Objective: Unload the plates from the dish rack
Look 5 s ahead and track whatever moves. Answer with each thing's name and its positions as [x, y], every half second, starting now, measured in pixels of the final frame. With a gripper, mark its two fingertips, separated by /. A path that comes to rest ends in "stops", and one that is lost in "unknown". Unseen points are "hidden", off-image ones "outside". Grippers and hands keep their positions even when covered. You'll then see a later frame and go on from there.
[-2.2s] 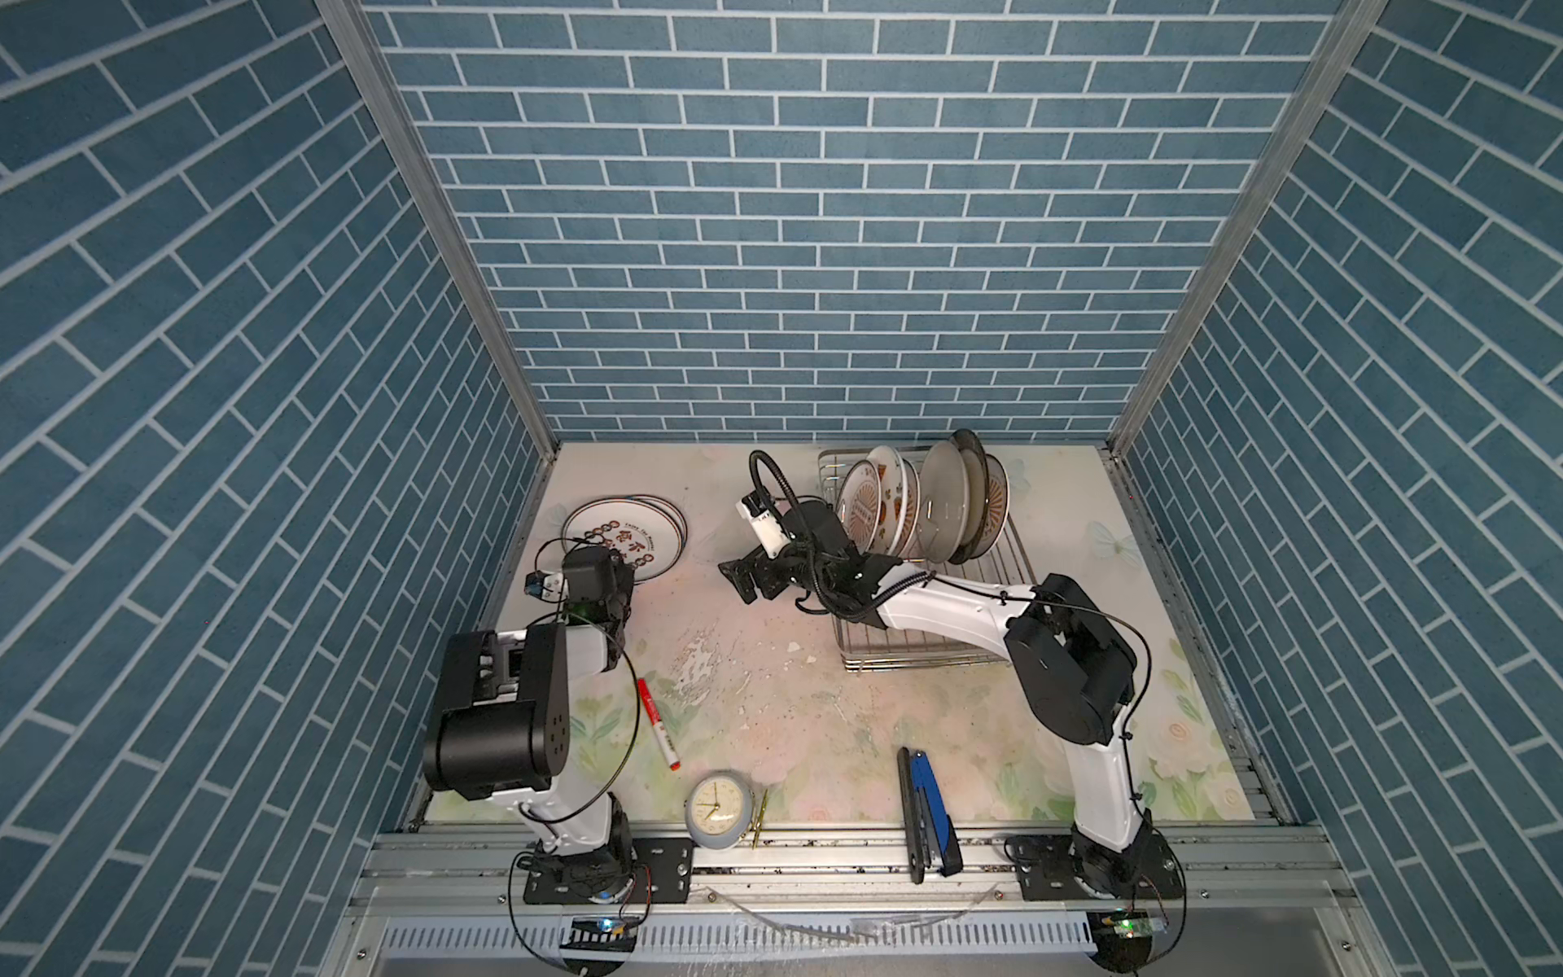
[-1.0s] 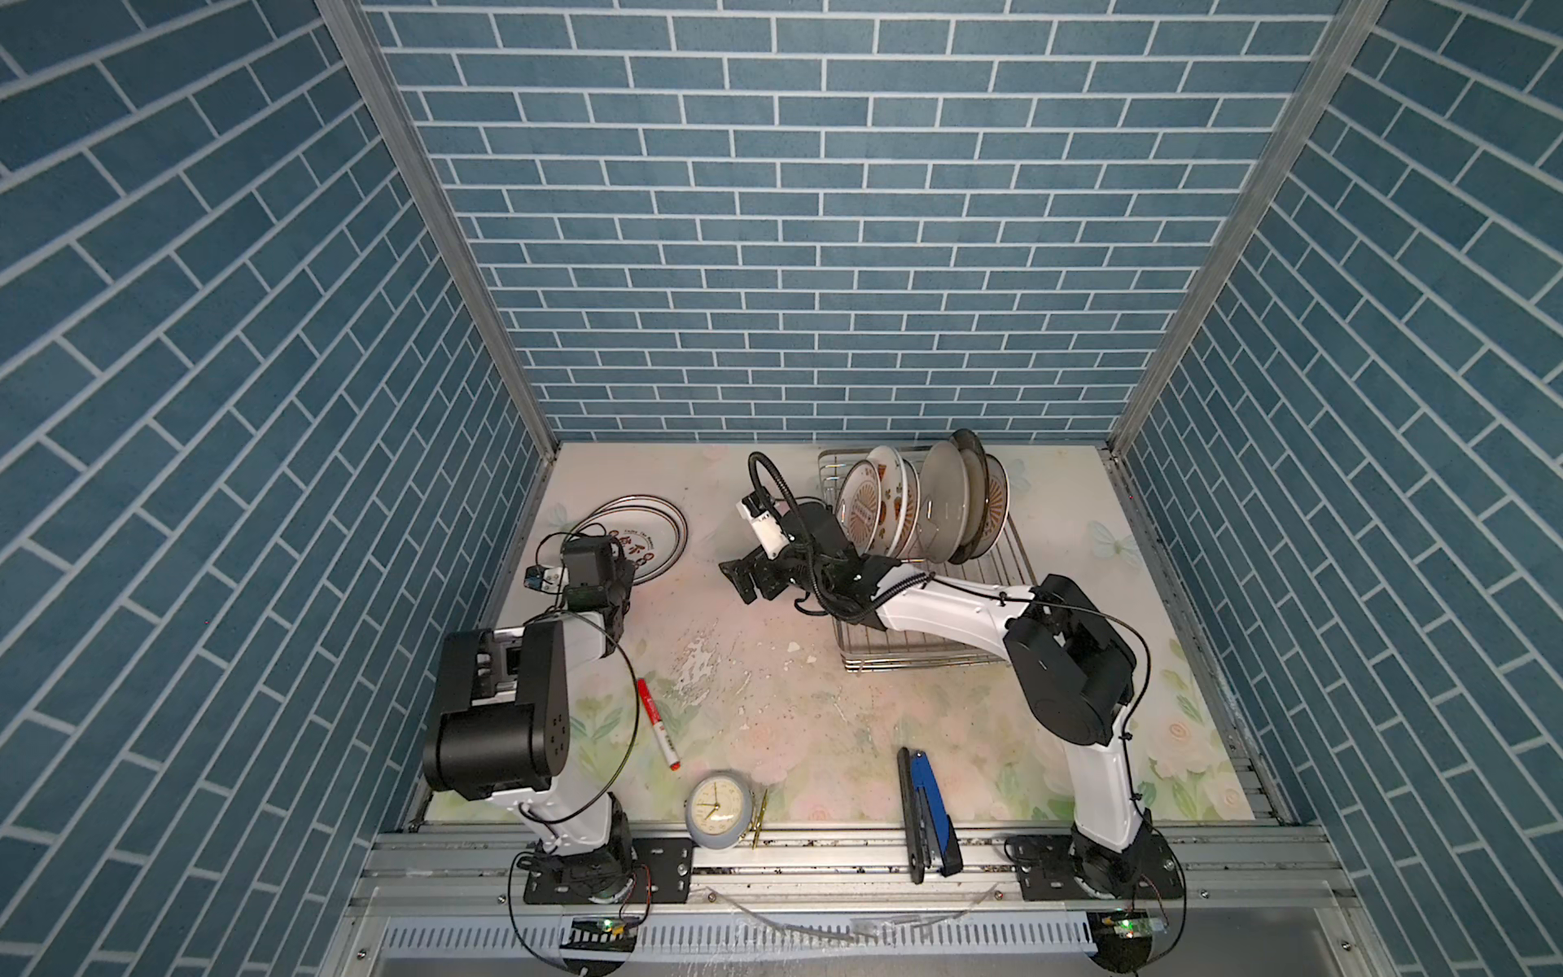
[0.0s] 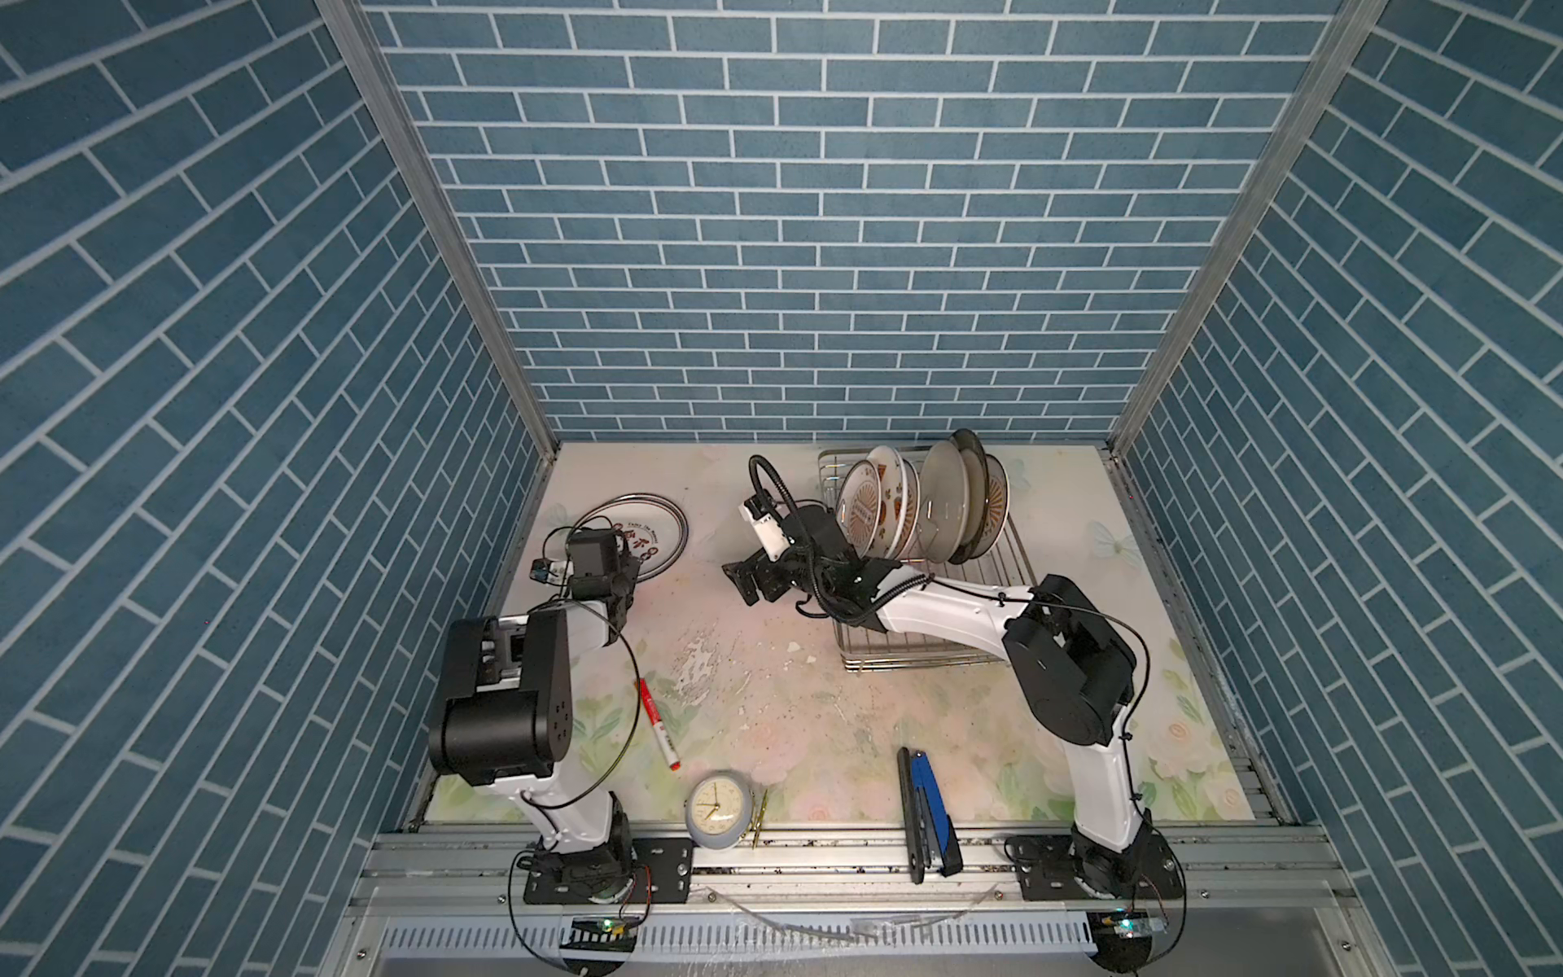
robot's left gripper: [617, 580]/[622, 561] [614, 581]/[621, 560] [612, 580]/[622, 549] [612, 584]/[623, 552] [618, 596]/[630, 564] [619, 606]/[642, 556] [664, 558]/[711, 531] [758, 572]/[807, 571] [785, 574]/[832, 580] [803, 583]/[849, 591] [808, 582]/[854, 591]
robot's right gripper: [723, 570]/[768, 535] [708, 579]/[749, 543] [708, 580]/[749, 544] [709, 579]/[750, 544] [712, 581]/[753, 546] [721, 590]/[762, 555] [753, 583]/[798, 545] [831, 553]/[890, 526] [887, 525]/[949, 513] [910, 522]/[965, 515] [880, 508]/[913, 504]

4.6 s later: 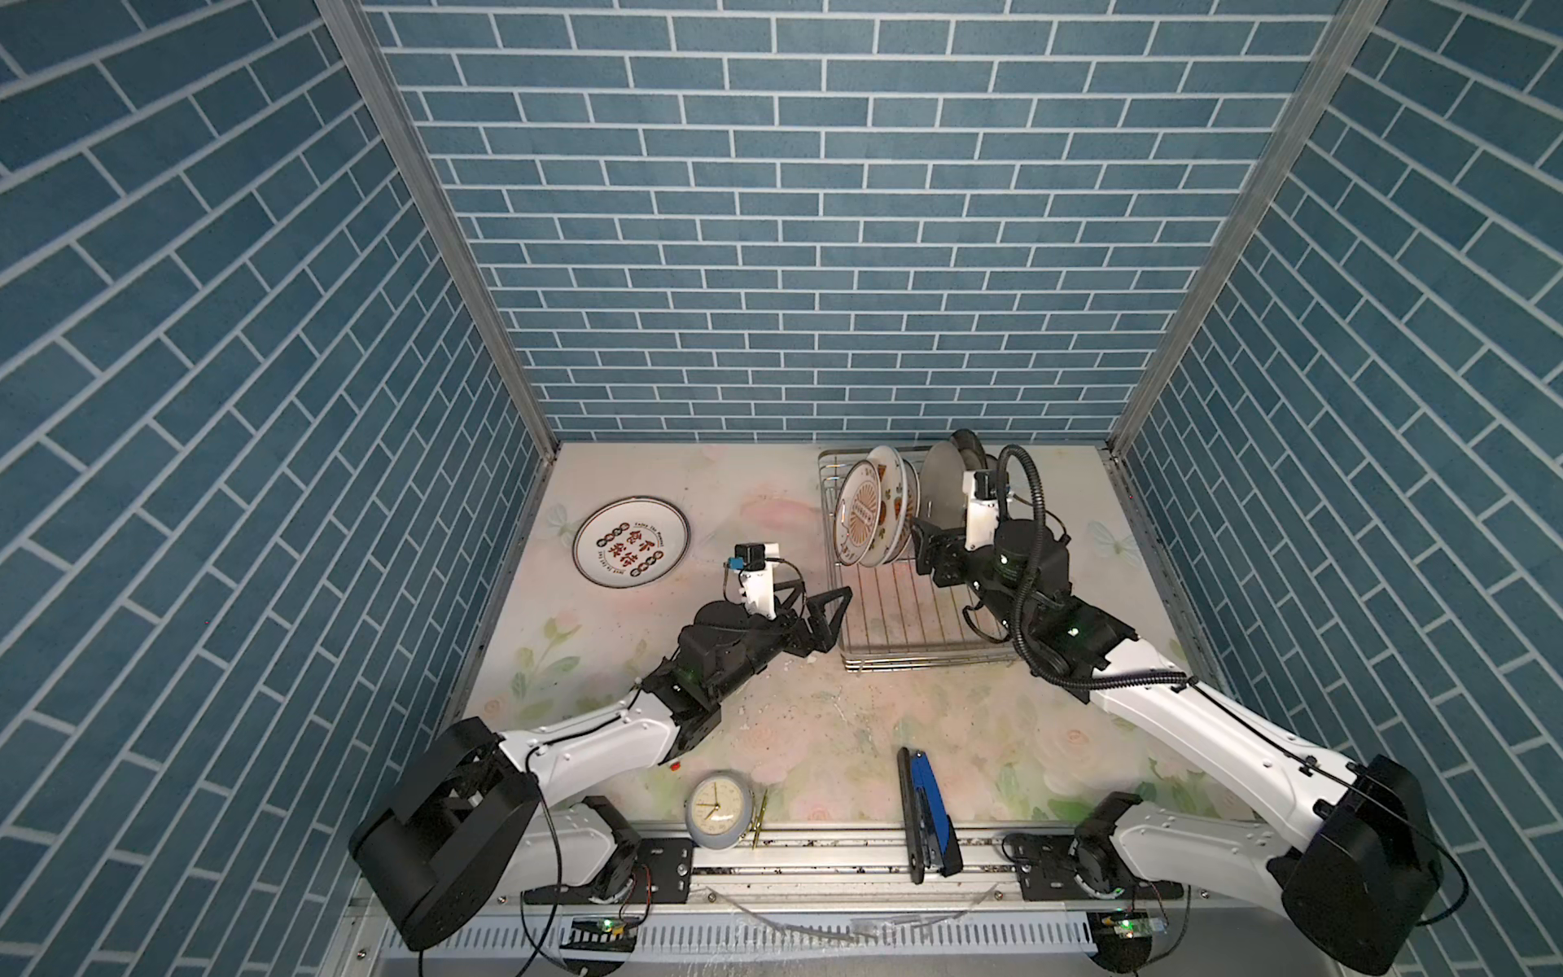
robot's right gripper: [913, 520]/[963, 515] [873, 503]/[900, 499] [862, 492]/[882, 490] [864, 493]/[879, 491] [870, 487]/[887, 485] [877, 496]/[886, 495] [874, 485]/[878, 484] [870, 481]/[874, 480] [871, 475]/[875, 473] [892, 475]/[897, 474] [919, 506]/[924, 505]

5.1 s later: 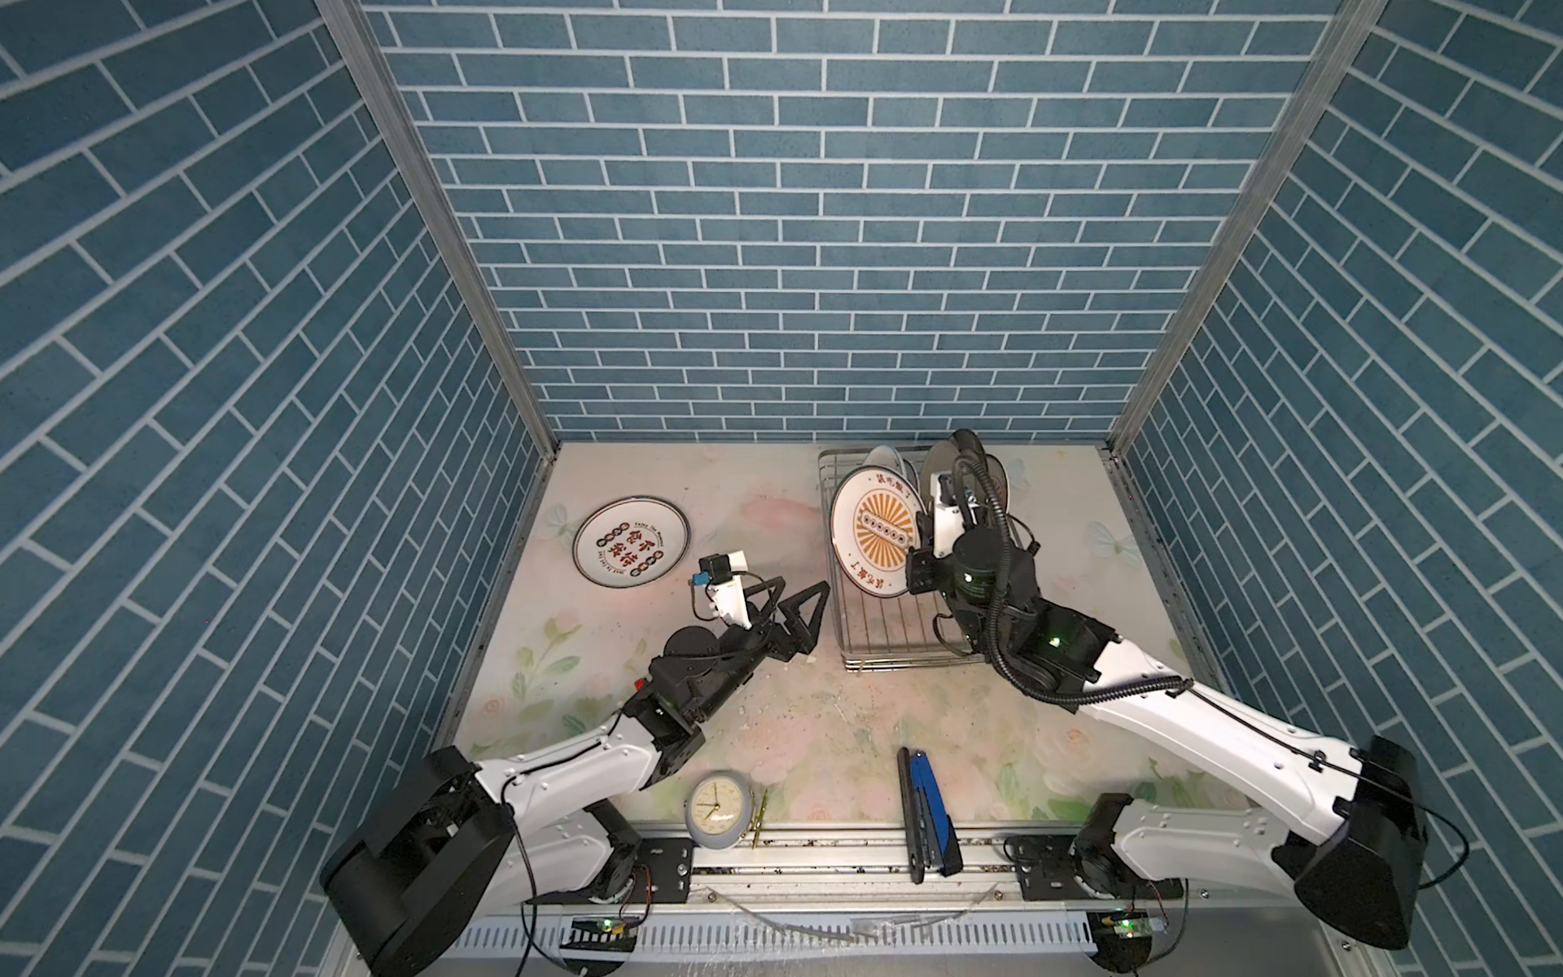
white plate with orange sunburst: [879, 530] [879, 571] [866, 584] [865, 584] [862, 582] [862, 582] [859, 583] [842, 575] [800, 561] [752, 545] [704, 531]
robot's left gripper: [784, 580]/[827, 587] [784, 587]/[825, 600] [805, 597]/[833, 609] [819, 603]/[830, 608] [821, 603]/[824, 603] [821, 601]/[823, 601] [821, 604]/[824, 605] [804, 595]/[807, 595] [767, 586]/[769, 586] [721, 575]/[723, 573] [684, 570]/[685, 568]
robot's right gripper: [920, 515]/[925, 514] [921, 563]/[925, 563] [921, 569]/[923, 568] [918, 568]/[920, 567] [917, 564]/[920, 563] [907, 567]/[922, 561] [878, 575]/[909, 559] [886, 572]/[916, 554] [876, 577]/[906, 559] [817, 585]/[851, 557] [772, 563]/[814, 537]

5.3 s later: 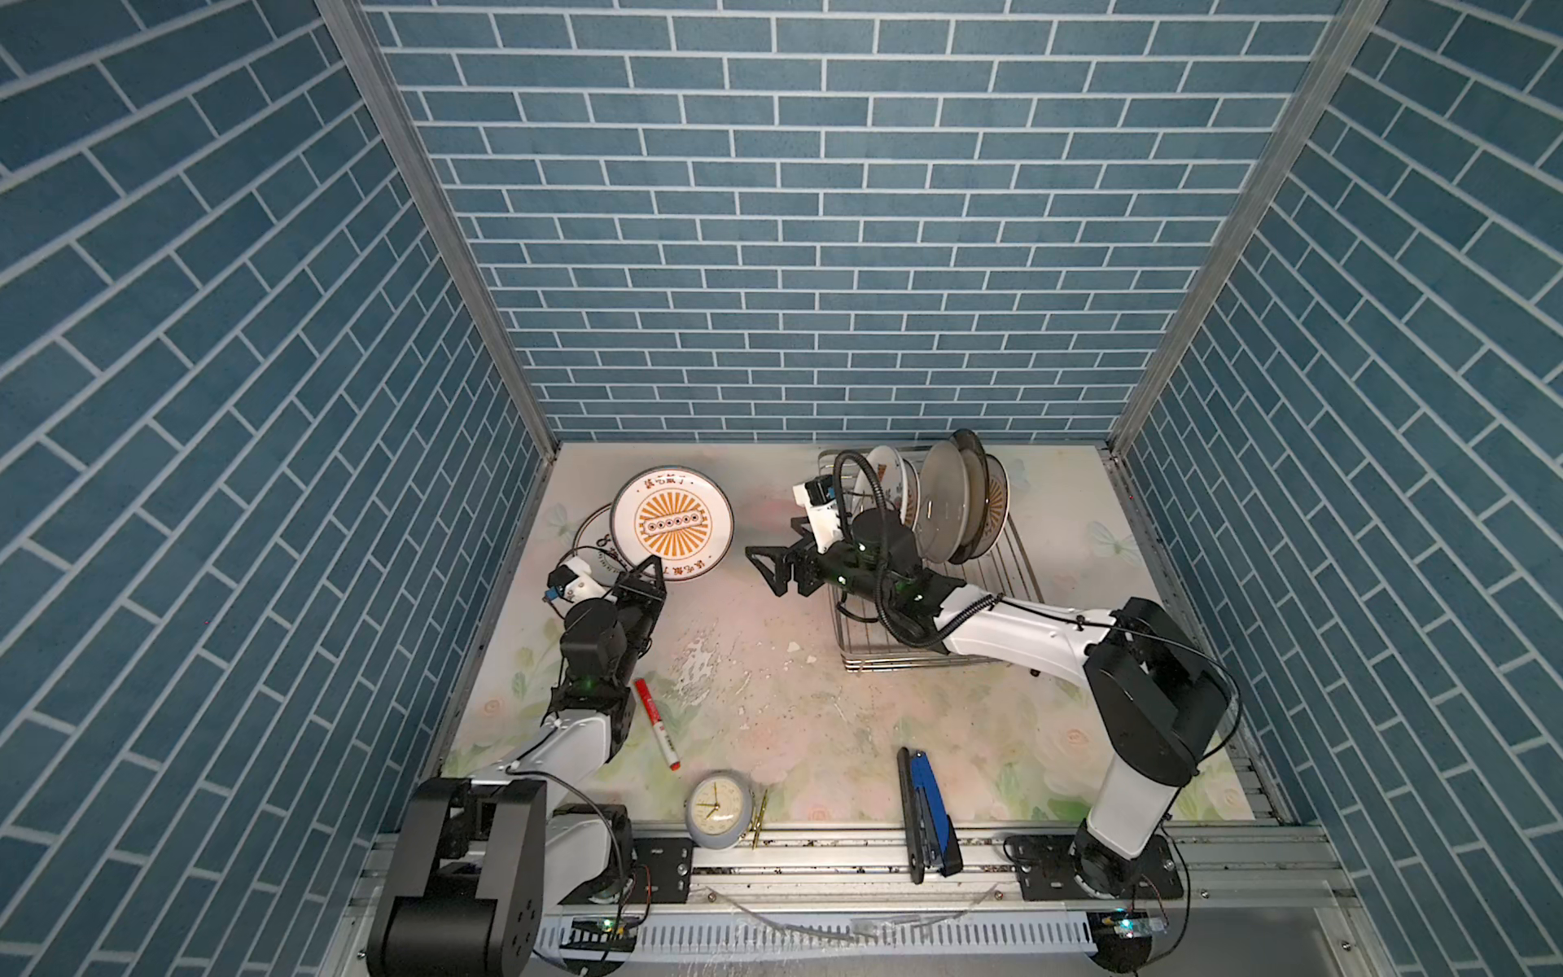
white plate with orange sunburst: [672, 523] [647, 529] [633, 536] stops
robot's left gripper: [657, 561]/[658, 558] [627, 571]/[628, 568] [624, 573]/[625, 570] [627, 575]/[627, 571] [627, 571]/[627, 568] [625, 576]/[626, 567] [618, 581]/[622, 561] [612, 581]/[616, 560] [605, 580]/[610, 559] stops
robot's right gripper: [746, 552]/[790, 524] [729, 545]/[772, 516] [711, 546]/[753, 515] [710, 556]/[752, 523] [712, 558]/[754, 525] [718, 567]/[760, 536] [720, 580]/[763, 548] [723, 597]/[764, 564] stops

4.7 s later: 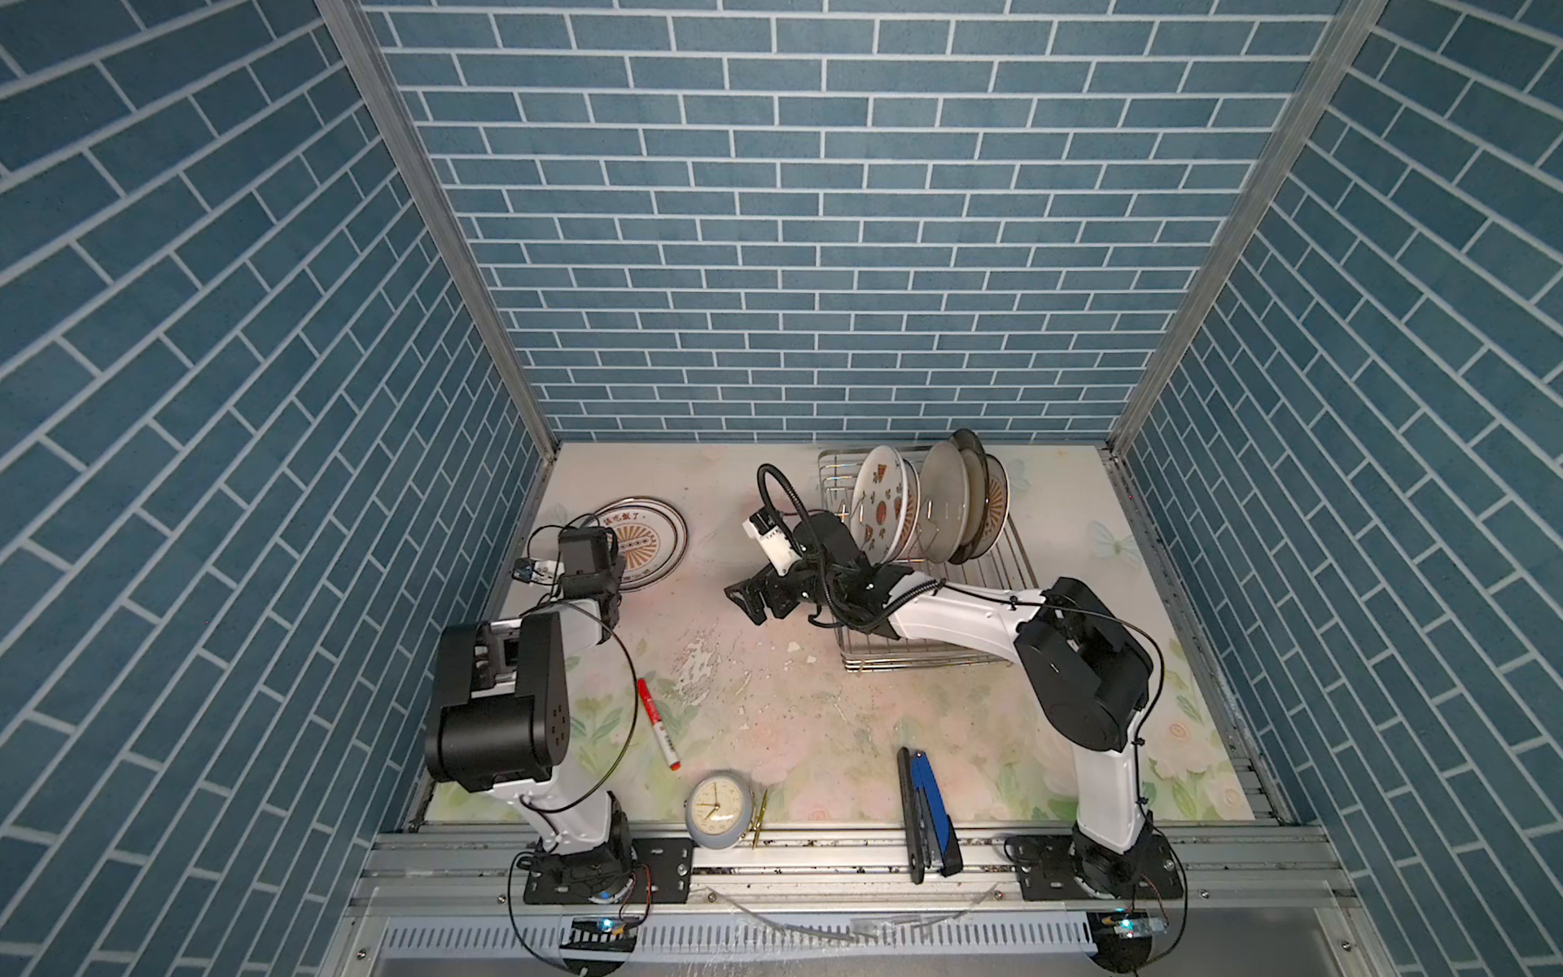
robot's left gripper: [594, 583]/[601, 560] [588, 586]/[598, 558] [574, 576]/[592, 534] [611, 561]/[645, 516] [715, 547]/[760, 528] [827, 563]/[875, 570] [845, 569]/[890, 577] [831, 568]/[879, 572] [819, 569]/[867, 572] [797, 571]/[847, 570] [788, 575]/[839, 572]
robot's right gripper: [725, 593]/[766, 558] [726, 592]/[767, 557] [732, 593]/[773, 557] [773, 582]/[819, 546] [846, 560]/[902, 530] [916, 533]/[964, 526] [918, 509]/[946, 508] [911, 494]/[936, 494] [914, 501]/[930, 501] stops

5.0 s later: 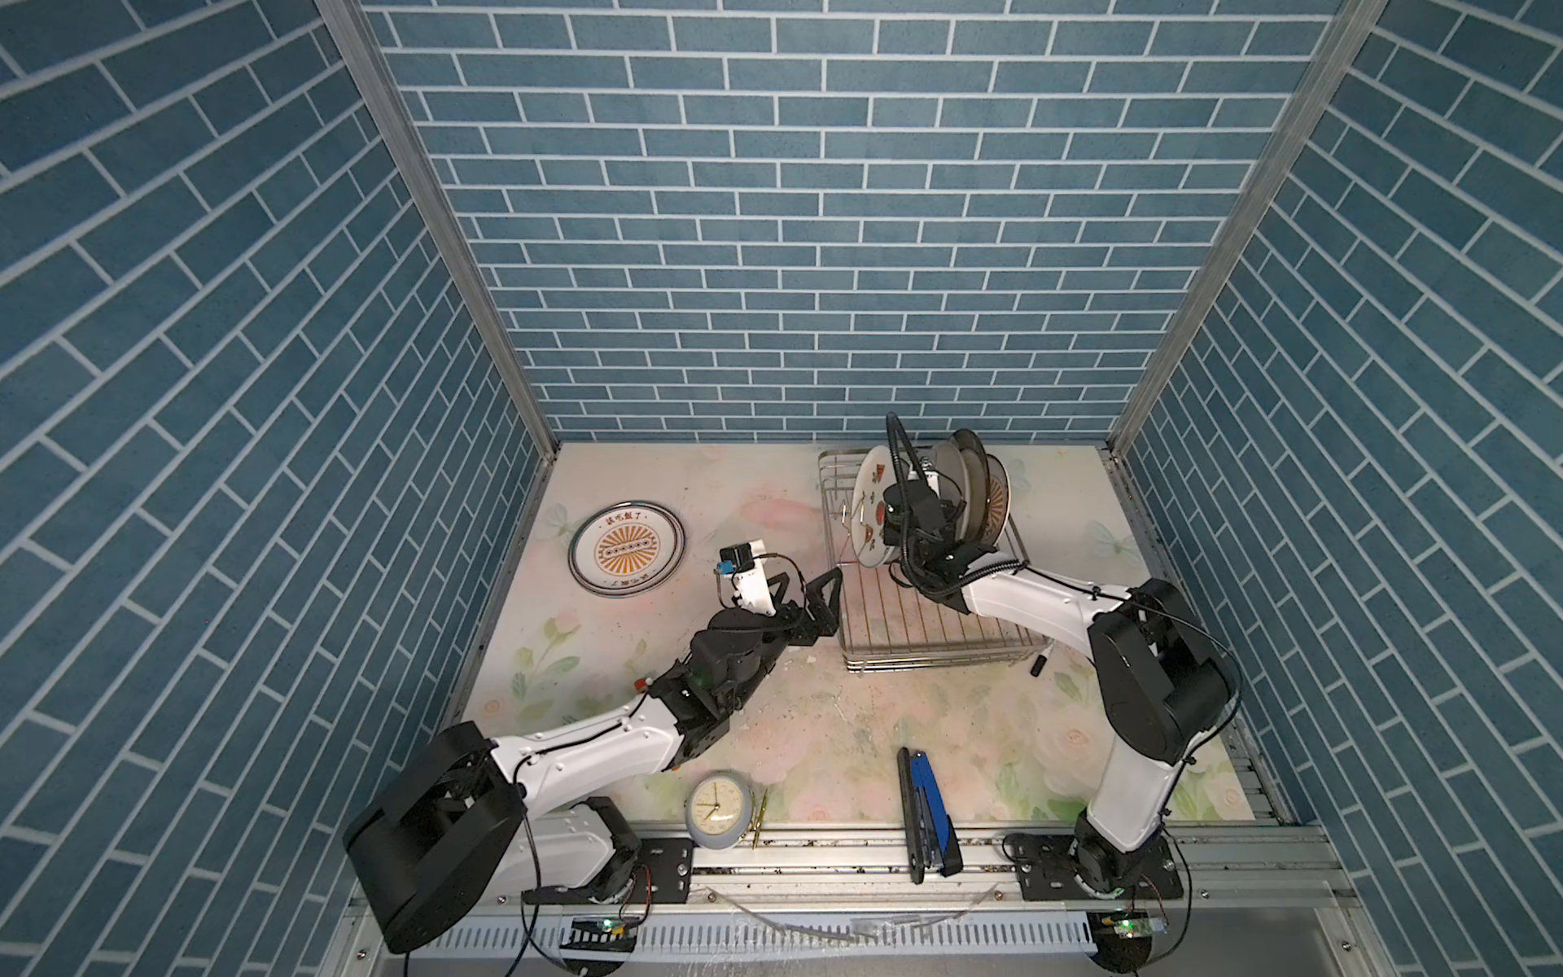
white plate with orange sunburst: [901, 506] [901, 506] [903, 497] [910, 483] [928, 468] [956, 480] [944, 519] [920, 561] [898, 583] stops
robot's left gripper: [789, 576]/[840, 573] [799, 575]/[851, 573] [803, 573]/[854, 571] [806, 572]/[857, 571] [815, 570]/[864, 570] [826, 569]/[872, 577] [833, 574]/[874, 590] [826, 585]/[862, 609] [830, 595]/[849, 609] [841, 604]/[845, 606] [847, 595]/[849, 595]
robot's right gripper: [916, 498]/[921, 498] [916, 494]/[921, 494] [919, 484]/[924, 484] [925, 471]/[930, 470] [948, 455]/[954, 455] [986, 474]/[992, 474] [1003, 510]/[1009, 510] [973, 556]/[977, 555] [952, 572]/[955, 571] stops

